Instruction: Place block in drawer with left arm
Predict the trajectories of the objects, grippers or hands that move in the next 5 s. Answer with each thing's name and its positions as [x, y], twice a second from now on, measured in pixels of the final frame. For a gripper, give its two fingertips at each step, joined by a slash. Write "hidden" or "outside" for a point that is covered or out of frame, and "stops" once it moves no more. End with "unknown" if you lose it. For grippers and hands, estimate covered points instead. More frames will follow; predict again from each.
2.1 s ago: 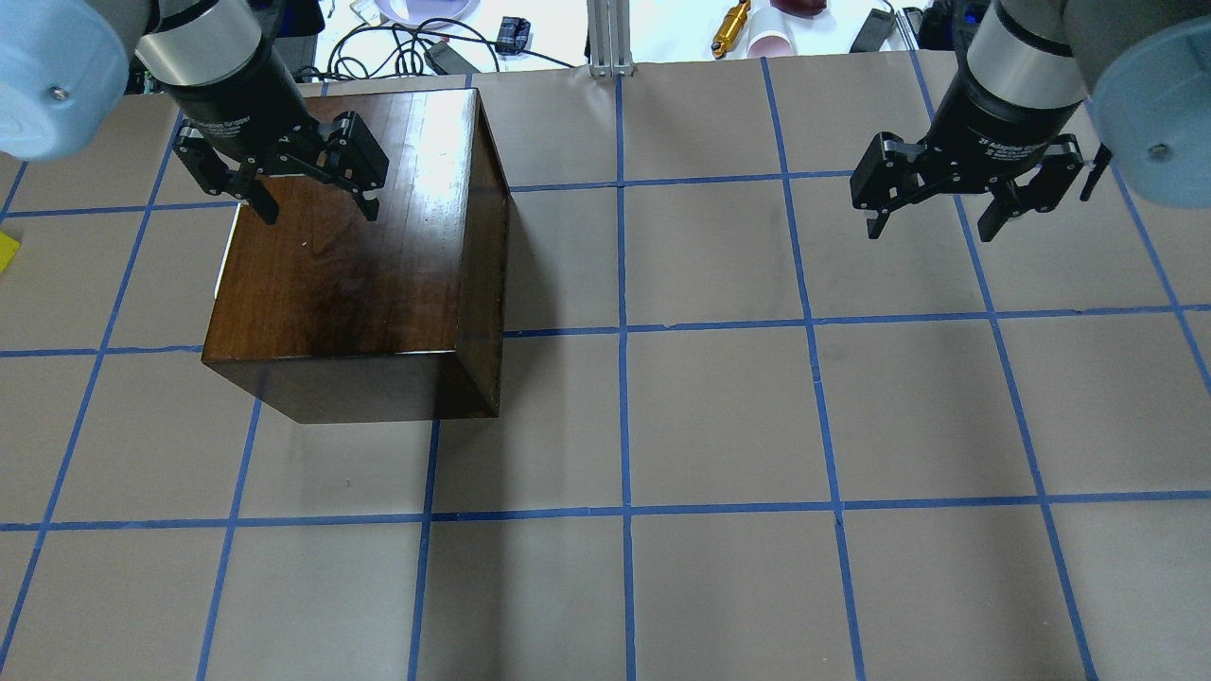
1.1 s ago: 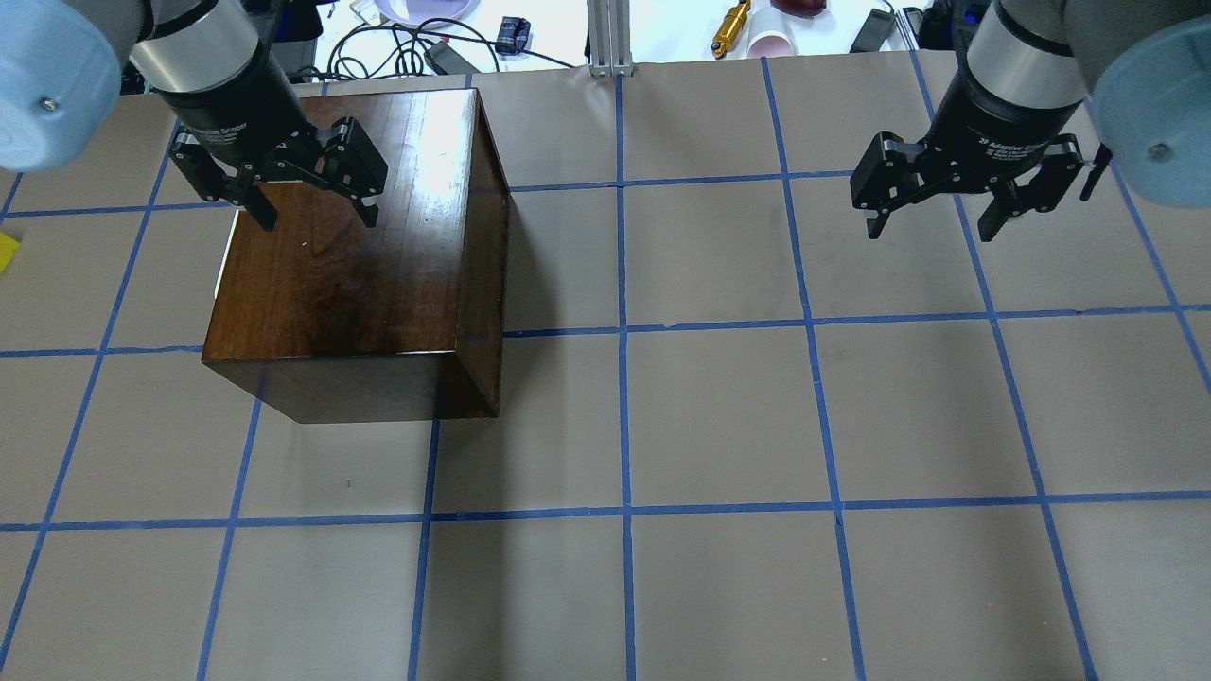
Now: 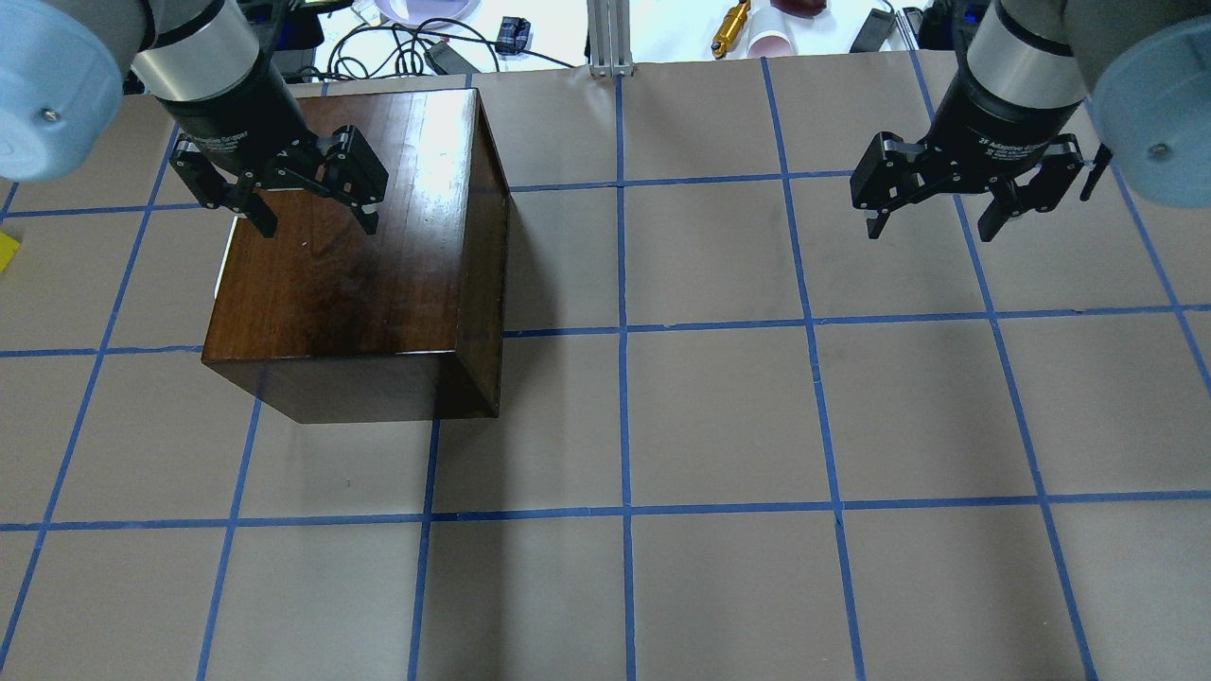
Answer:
robot's left gripper: [276, 232]/[370, 230] [273, 229]/[366, 226] [224, 211]/[315, 202] [166, 195]/[246, 177] [88, 202]/[163, 181] [92, 216]/[159, 201] [115, 212]/[177, 207] [153, 226]/[208, 218] [174, 245]/[225, 235] [184, 253]/[233, 241] [191, 259]/[240, 246]

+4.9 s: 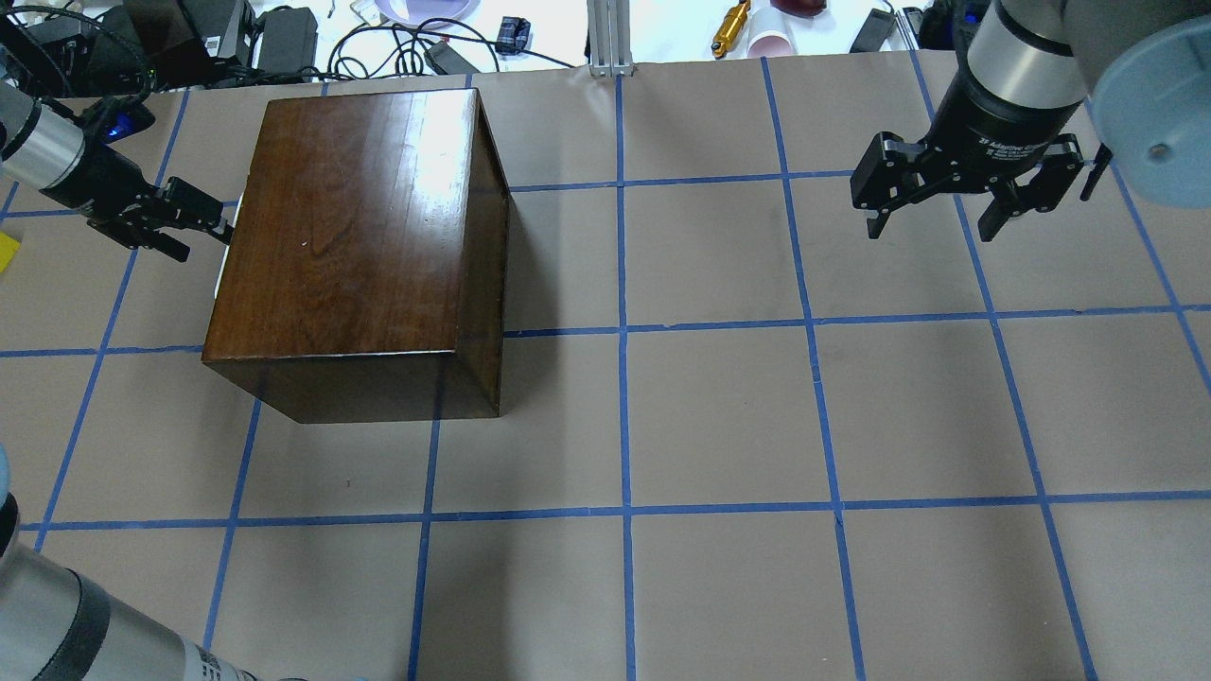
wooden drawer: [329, 252] [329, 252] [325, 252] [320, 252] [312, 252] [307, 252] [300, 252] [293, 252] stops
robot's left gripper: [190, 258]/[238, 245] [195, 263]/[243, 249] [196, 266]/[244, 253] [186, 267]/[235, 255] [172, 261]/[224, 251] [166, 258]/[219, 249] [158, 258]/[212, 250] [150, 254]/[205, 247] [146, 253]/[201, 248] stops

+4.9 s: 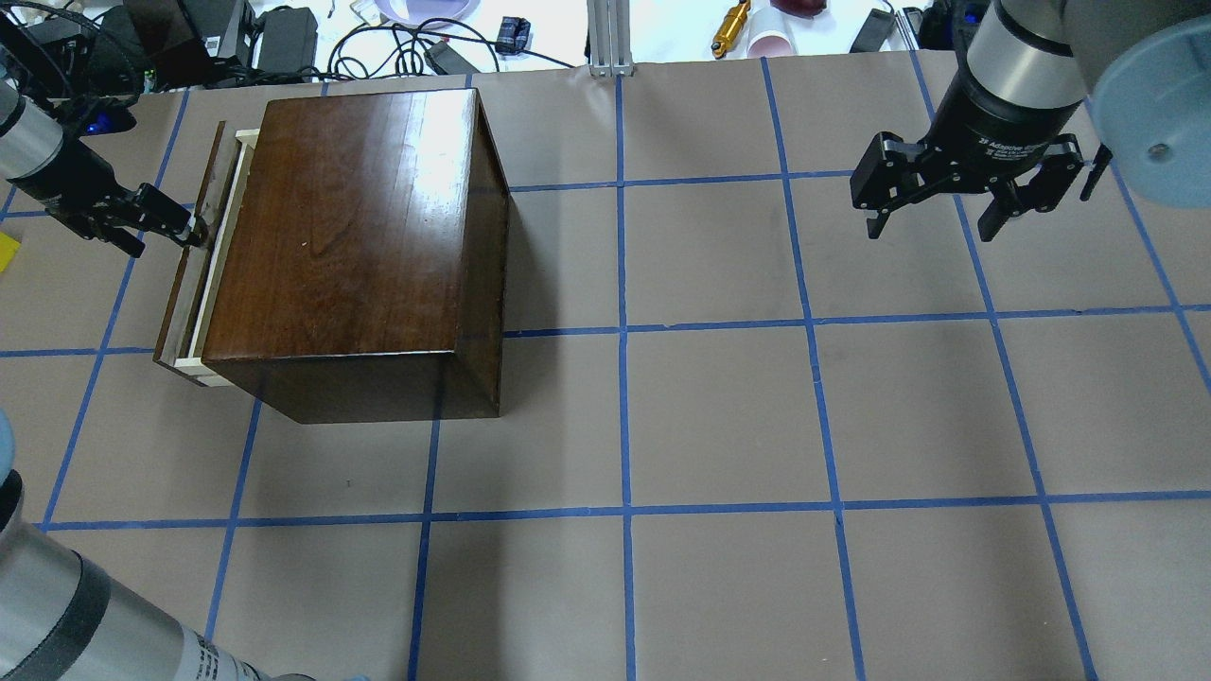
wooden drawer: [286, 252] [285, 252] [284, 252] [282, 252] [276, 252] [262, 252] [257, 252] [251, 252] [244, 252] [239, 251] [234, 250]
robot's left gripper: [142, 254]/[196, 252] [142, 256]/[196, 255] [146, 258]/[199, 255] [146, 260]/[199, 258] [136, 260]/[190, 258] [120, 264]/[174, 262] [115, 260]/[169, 258] [112, 261]/[165, 261] [100, 254]/[154, 255] [98, 251]/[150, 255] [91, 245]/[143, 252]

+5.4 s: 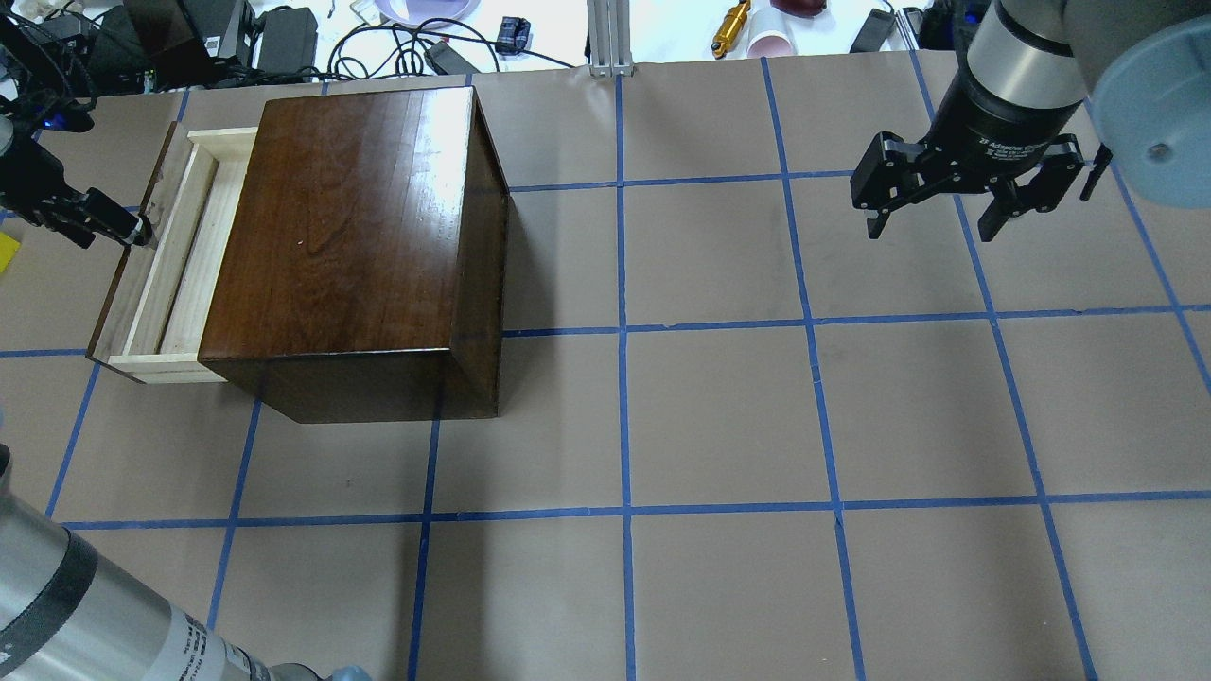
robot's left gripper: [90, 244]/[142, 253] [82, 242]/[135, 249] [66, 233]/[121, 241] outside/[32, 229] outside outside outside outside outside/[2, 249] outside/[10, 255] outside/[3, 254]

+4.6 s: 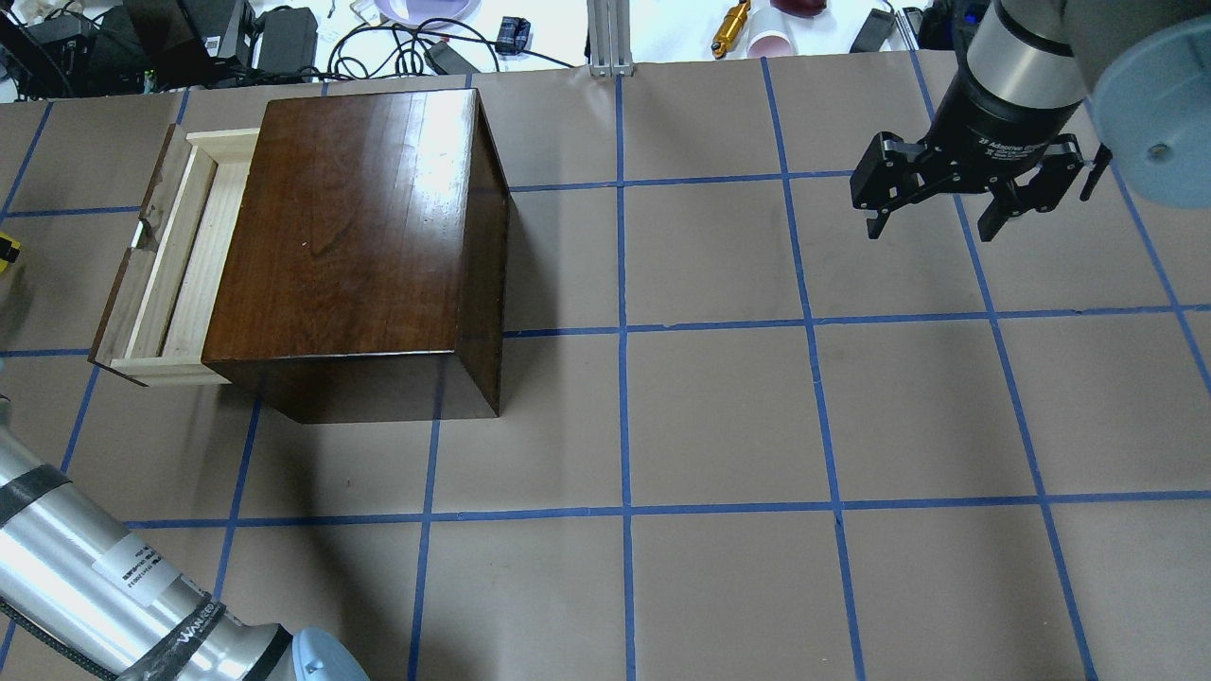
yellow block: [2, 252] [0, 245] hidden hidden [9, 155] [67, 168] [136, 184] [166, 207] [183, 216] [199, 229] [207, 237]
robot's left gripper: outside/[11, 256] outside/[0, 252] outside outside outside/[1, 163] [77, 162]/[119, 159] [133, 194]/[174, 190] [157, 218]/[196, 213] [184, 227]/[221, 222] [191, 236]/[228, 231] [166, 231]/[229, 222]

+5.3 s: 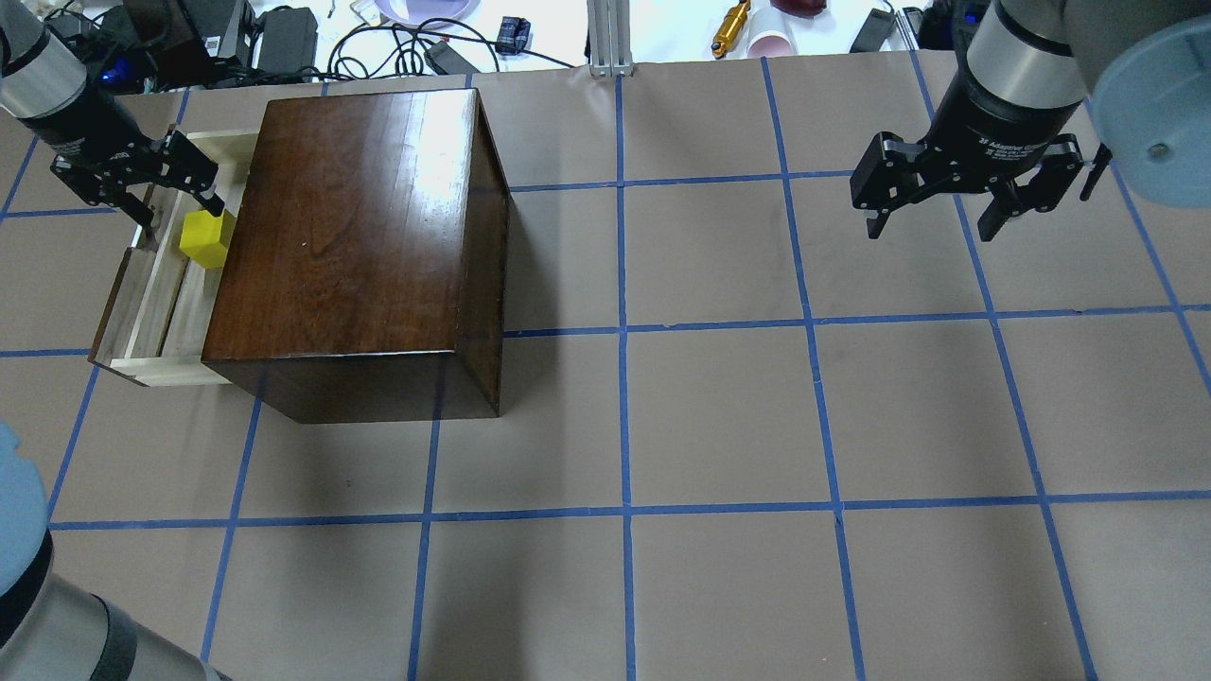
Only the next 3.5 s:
robot's left gripper: [153, 223]/[219, 214] [120, 188]/[194, 178] [148, 152]/[232, 142] [219, 152]/[309, 145] [290, 189]/[382, 183] [285, 209]/[379, 206] [280, 220]/[375, 216] [282, 222]/[376, 218]

